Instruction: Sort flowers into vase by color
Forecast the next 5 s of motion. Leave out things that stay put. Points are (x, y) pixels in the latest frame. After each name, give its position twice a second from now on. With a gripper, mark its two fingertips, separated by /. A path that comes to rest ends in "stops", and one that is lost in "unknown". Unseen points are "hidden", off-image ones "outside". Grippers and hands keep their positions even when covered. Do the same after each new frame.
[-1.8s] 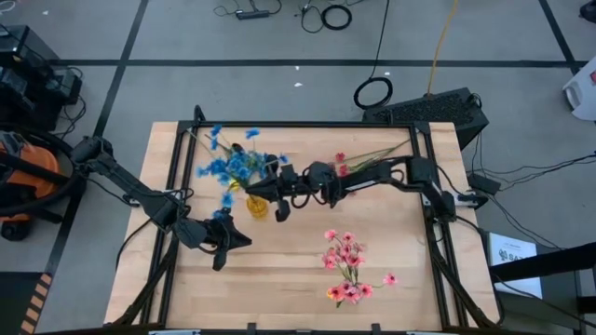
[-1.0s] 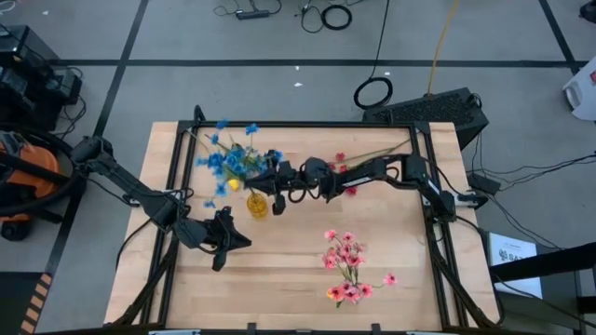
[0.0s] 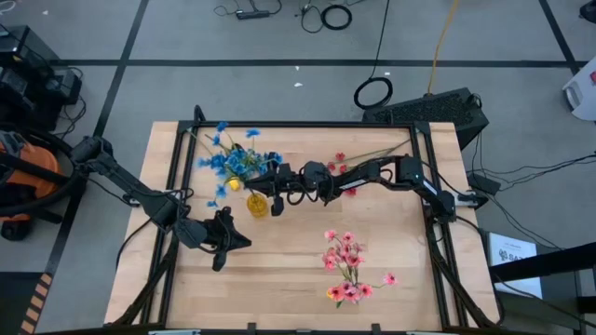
blue flower bunch: (238, 169) (237, 173) (238, 181) (240, 178) (241, 178) (241, 178) (243, 178) (245, 180) stops
robot's left gripper: (251, 243)/(251, 245) (251, 244)/(251, 245) (251, 244)/(251, 245) (251, 244)/(251, 245) (252, 242)/(252, 244) (252, 240)/(252, 242) (254, 235)/(254, 237) (243, 230)/(243, 232) (211, 206)/(211, 208) (199, 177)/(199, 177) (219, 151)/(219, 151)
robot's right gripper: (245, 183)/(245, 183) (245, 188)/(245, 187) (246, 191)/(246, 186) (277, 186)/(278, 181) (332, 185)/(334, 181) (365, 195)/(367, 191) (376, 196)/(378, 193) (370, 192)/(371, 188) (359, 185)/(361, 182) (351, 173)/(354, 171) (347, 167)/(350, 166)

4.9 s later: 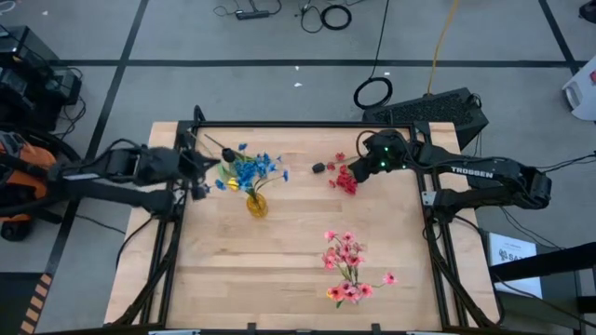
blue flower bunch: (247, 159) (247, 159) (247, 159) (247, 159) (247, 159) (247, 159) (247, 159) (249, 159) (251, 148) (248, 144) (248, 113)
yellow tulip: (216, 162) (216, 162) (216, 162) (216, 162) (216, 162) (216, 162) (216, 162) (216, 162) (218, 163) (230, 165) (228, 175)
robot's left gripper: (220, 160)/(220, 161) (217, 133)/(217, 133) (211, 136)/(211, 136) (220, 146)/(221, 148) (218, 136)/(222, 145) (222, 132)/(222, 142) (222, 144)/(221, 154) (228, 151)/(228, 160) (229, 155)/(229, 156) (223, 153)/(223, 153) (224, 126)/(224, 126)

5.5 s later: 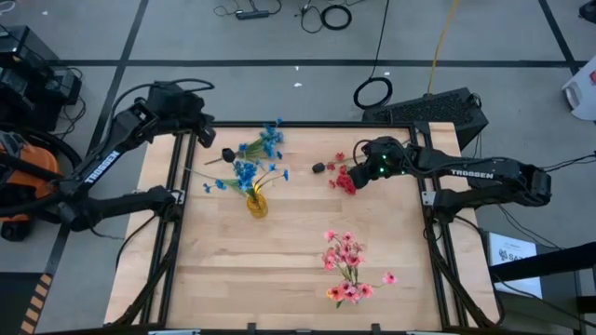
blue flower bunch: (253, 147) (253, 147) (253, 147) (253, 147) (253, 147) (254, 146) (255, 146) (255, 142) (255, 136) (223, 112) (193, 94)
robot's left gripper: (213, 117)/(213, 117) (217, 119)/(222, 122) (217, 122)/(224, 125) (225, 139)/(229, 144) (230, 148)/(232, 153) (231, 148)/(233, 154) (234, 150)/(236, 156) (234, 153)/(236, 156) (238, 150)/(238, 150) (221, 123)/(221, 123) (201, 128)/(201, 128)
robot's right gripper: (347, 173)/(350, 172) (347, 174)/(350, 172) (347, 174)/(350, 172) (347, 174)/(350, 172) (347, 174)/(350, 172) (347, 173)/(350, 172) (347, 173)/(350, 172) (347, 173)/(350, 172) (347, 175)/(350, 173) (346, 182)/(348, 180) (345, 187)/(347, 184)

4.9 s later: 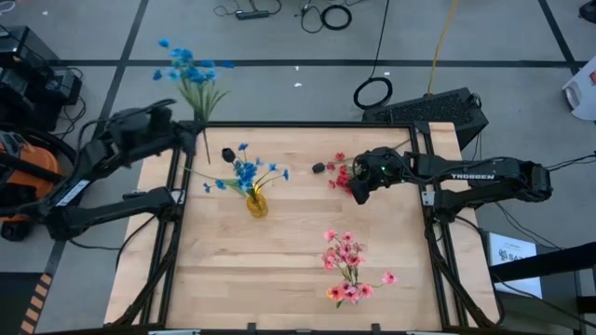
blue flower bunch: (197, 92) (203, 95) (232, 108) (228, 147) (232, 174) (245, 187) (252, 179) (250, 177) (248, 176) (245, 176) (255, 184)
robot's left gripper: (205, 125)/(205, 125) (218, 131)/(218, 131) (245, 147)/(245, 147) (244, 180)/(244, 180) (243, 201)/(243, 201) (254, 200)/(254, 200) (254, 190)/(254, 190) (255, 182)/(255, 182) (251, 182)/(251, 182) (249, 187)/(249, 187) (255, 199)/(256, 200)

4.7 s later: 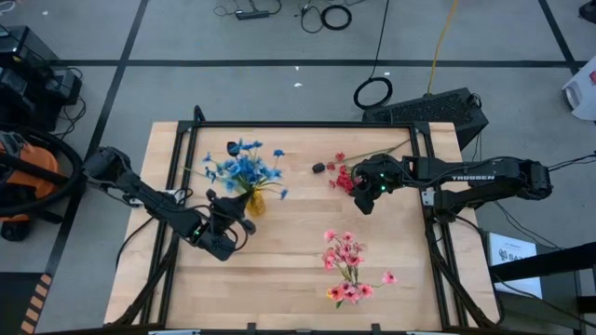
blue flower bunch: (247, 177) (260, 188) (263, 194) stops
robot's left gripper: (252, 193)/(252, 193) (255, 201)/(258, 204) (252, 203)/(257, 214) (233, 201)/(237, 213) (215, 189)/(222, 199) (215, 192)/(222, 201) (220, 207)/(227, 215) (220, 209)/(228, 216) (224, 205)/(232, 211) stops
robot's right gripper: (349, 195)/(351, 191) (347, 193)/(349, 190) (346, 190)/(349, 187) (344, 183)/(347, 180) (345, 178)/(348, 175) (347, 175)/(350, 173) (354, 162)/(357, 160) (369, 171)/(368, 167) (367, 168)/(366, 164) (366, 174)/(366, 174) (356, 163)/(356, 163)

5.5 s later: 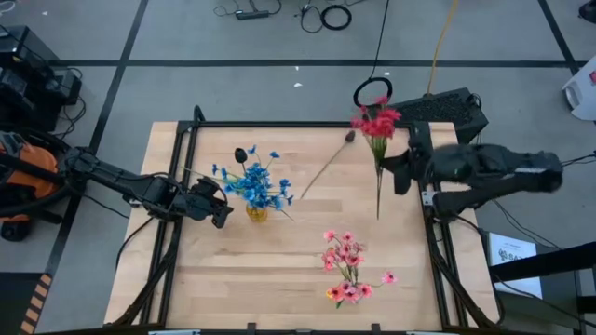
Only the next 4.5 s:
red flower bunch: (377, 143) (368, 180) (383, 200) (399, 232) (416, 264) (394, 270) (375, 277) (359, 286) (353, 284) (362, 281)
robot's right gripper: (376, 163)/(376, 163) (366, 198)/(366, 198) (378, 223)/(378, 223) (399, 268)/(399, 268) (418, 286)/(418, 286) (387, 282)/(387, 282) (372, 283)/(372, 283) (357, 296)/(357, 296) (359, 296)/(359, 295) (365, 293)/(366, 286)

